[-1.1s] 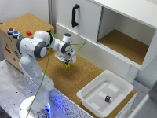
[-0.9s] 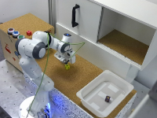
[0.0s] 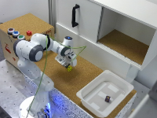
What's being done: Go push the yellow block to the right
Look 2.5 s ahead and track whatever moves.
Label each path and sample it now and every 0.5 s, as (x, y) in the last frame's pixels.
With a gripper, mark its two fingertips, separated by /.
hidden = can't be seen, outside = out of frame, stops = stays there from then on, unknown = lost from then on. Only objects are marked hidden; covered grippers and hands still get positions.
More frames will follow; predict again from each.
gripper: (68, 65)/(68, 65) (70, 64)/(68, 62) (72, 65)/(66, 61) (72, 65)/(66, 61) (72, 65)/(66, 61) (71, 66)/(65, 61)

